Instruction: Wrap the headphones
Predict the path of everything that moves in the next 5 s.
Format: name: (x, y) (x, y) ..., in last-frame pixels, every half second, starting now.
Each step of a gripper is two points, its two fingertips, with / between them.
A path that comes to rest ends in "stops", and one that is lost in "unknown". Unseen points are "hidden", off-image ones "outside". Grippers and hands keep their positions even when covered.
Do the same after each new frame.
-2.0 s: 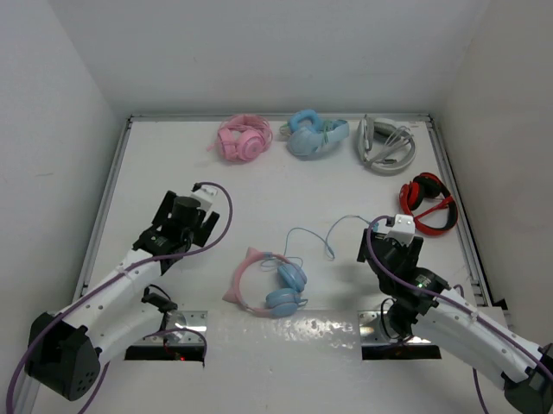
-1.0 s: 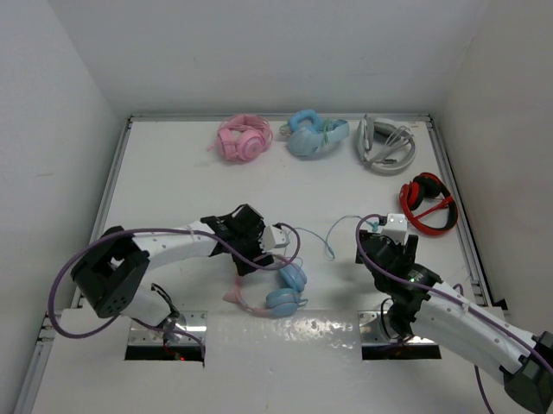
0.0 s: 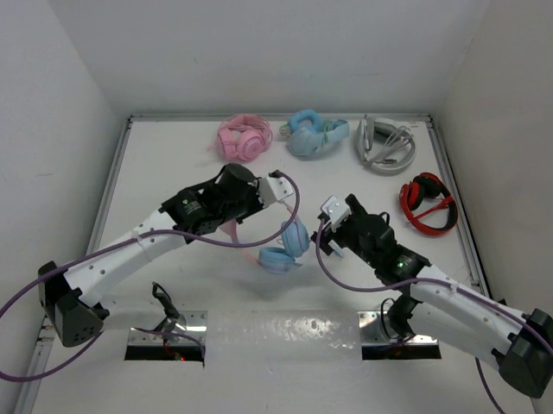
pink and blue cat-ear headphones: (268, 236) (258, 211) (248, 179) (253, 175) (253, 173) (248, 168) (250, 171) (251, 188) (275, 218) (286, 215) (293, 209)
robot's left gripper: (252, 197)/(253, 201) (235, 177)/(238, 180) (218, 158)/(221, 161) (226, 156)/(230, 158) (222, 154)/(225, 156) (217, 151)/(221, 153) (222, 154)/(225, 156) (215, 170)/(218, 172) (256, 189)/(258, 193) (275, 194)/(277, 198) (278, 179)/(280, 182)
robot's right gripper: (315, 230)/(338, 205) (317, 236)/(334, 205) (296, 240)/(312, 214) (279, 217)/(297, 201) (285, 206)/(286, 205) (281, 221)/(299, 202) (281, 204)/(282, 204) (323, 125)/(324, 125) (296, 88)/(297, 87) (301, 81)/(302, 80) (299, 108)/(300, 108)

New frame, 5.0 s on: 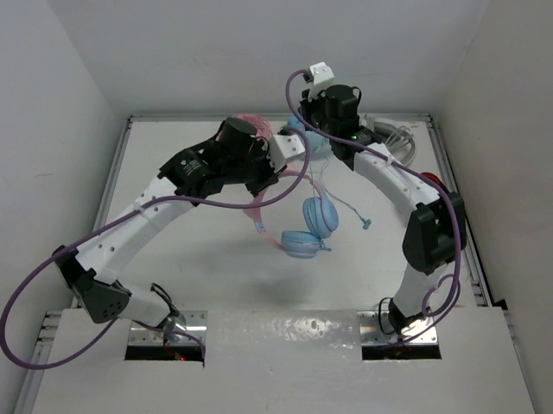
pink and blue cat-ear headphones: (293, 213) (297, 175) (295, 137) (290, 130) (283, 116) (239, 93) (226, 109) (242, 157) (272, 205) (280, 214) (266, 179)
robot's left gripper: (278, 178)/(280, 182) (272, 152)/(275, 156) (258, 112)/(262, 115) (257, 118)/(261, 120) (246, 106)/(250, 108) (194, 89)/(199, 89) (185, 107)/(189, 106) (214, 139)/(217, 141) (259, 185)/(261, 188) (264, 185)/(265, 188) (244, 165)/(246, 167)
robot's right gripper: (301, 108)/(302, 108) (293, 156)/(307, 149) (286, 188)/(306, 174) (277, 200)/(294, 187) (273, 194)/(274, 193) (281, 215)/(282, 214) (249, 234)/(249, 233) (286, 155)/(287, 154) (351, 110)/(352, 110) (323, 185)/(342, 172) (292, 266)/(298, 246)

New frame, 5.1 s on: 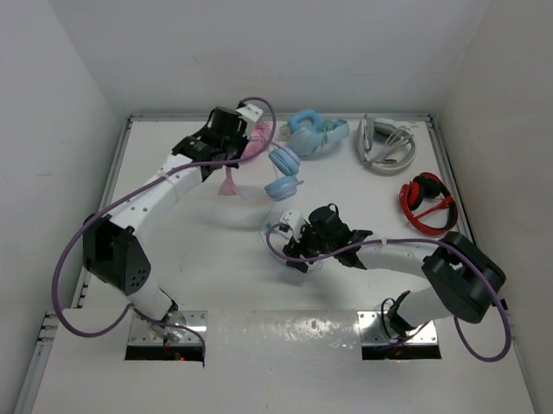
pink and blue cat-ear headphones: (263, 171) (272, 148) (274, 128) (274, 123) (264, 117) (231, 110) (246, 172) (271, 190) (274, 191) (283, 198) (287, 191)
robot's left gripper: (235, 154)/(238, 155) (238, 136)/(241, 138) (235, 110)/(239, 111) (233, 106)/(237, 108) (221, 97)/(226, 99) (191, 96)/(196, 97) (215, 152)/(218, 154) (247, 164)/(250, 167) (252, 166)/(254, 169) (263, 166)/(265, 170) (267, 162)/(270, 166)
robot's right gripper: (286, 263)/(294, 244) (273, 260)/(283, 243) (261, 236)/(275, 220) (257, 209)/(264, 205) (261, 233)/(262, 232) (241, 256)/(241, 255) (281, 188)/(282, 187) (310, 129)/(311, 128) (314, 135)/(315, 134) (314, 130)/(315, 129) (306, 145)/(316, 140)

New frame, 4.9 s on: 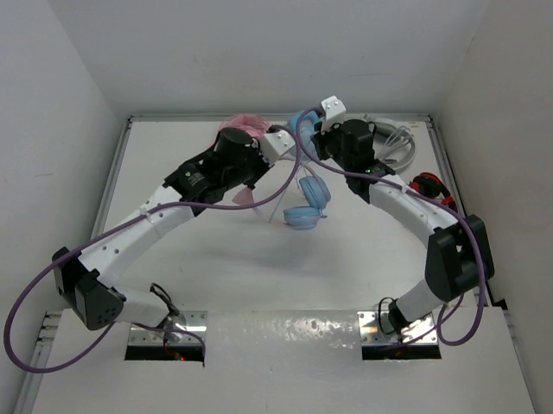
pink and blue cat-ear headphones: (286, 195) (291, 180) (289, 168) (289, 149) (257, 119) (239, 144) (241, 154) (244, 159) (256, 184) (267, 212) (274, 230)
robot's left gripper: (265, 163)/(267, 167) (269, 143)/(272, 147) (261, 134)/(264, 137) (257, 120)/(261, 123) (222, 95)/(227, 96) (206, 125)/(210, 126) (206, 151)/(211, 153) (209, 136)/(213, 137) (237, 167)/(240, 170) (254, 185)/(256, 188) (264, 193)/(265, 196)
robot's right gripper: (313, 136)/(315, 135) (280, 184)/(294, 178) (275, 194)/(289, 189) (285, 200)/(287, 199) (243, 229)/(246, 227) (234, 249)/(236, 246) (253, 230)/(254, 226) (282, 167)/(283, 163) (294, 122)/(296, 119) (292, 145)/(295, 142) (301, 160)/(303, 157)

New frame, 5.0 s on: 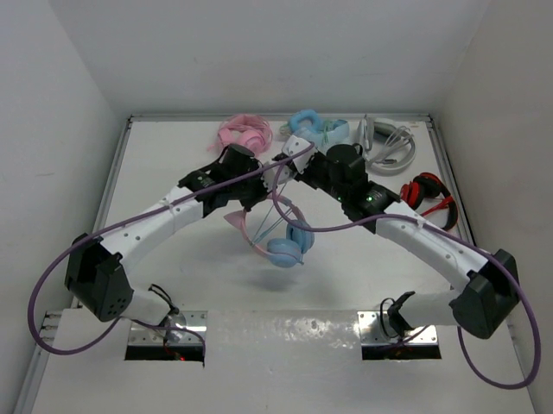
pink and blue cat-ear headphones: (273, 231) (282, 218) (285, 219) (274, 200) (275, 192) (278, 195) (280, 202) (275, 203) (260, 171) (221, 138) (191, 129)
robot's left gripper: (263, 193)/(264, 196) (272, 177)/(274, 180) (275, 179)/(277, 182) (259, 163)/(262, 166) (256, 161)/(259, 164) (263, 163)/(266, 166) (267, 166)/(269, 170) (263, 167)/(266, 170) (230, 143)/(234, 144) (183, 127)/(187, 127) (152, 125)/(156, 124)
robot's right gripper: (300, 159)/(302, 156) (298, 181)/(300, 178) (304, 182)/(306, 179) (308, 181)/(311, 178) (330, 161)/(333, 159) (314, 156)/(316, 154) (304, 162)/(306, 160) (301, 185)/(317, 169) (315, 221)/(337, 203) (318, 228)/(341, 211) (319, 230)/(342, 213)

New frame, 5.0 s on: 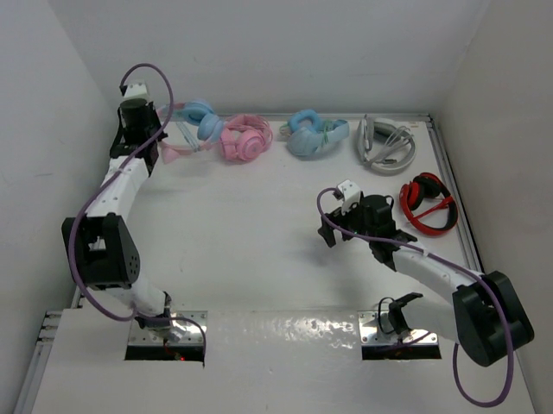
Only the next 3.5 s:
pink and blue cat-ear headphones: (189, 129) (187, 143) (185, 144) (180, 145) stops
robot's left gripper: (152, 125)/(156, 124) (153, 143)/(156, 142) (156, 142)/(159, 141) (149, 147)/(153, 146) (136, 151)/(157, 143) (121, 170)/(148, 168) (124, 214)/(153, 213) (122, 212)/(151, 211)
robot's right gripper: (319, 230)/(342, 213) (322, 231)/(345, 215) (323, 231)/(347, 215) (324, 233)/(348, 217) (325, 233)/(349, 217) (332, 231)/(360, 224) (347, 240)/(376, 239) (360, 237)/(389, 243)

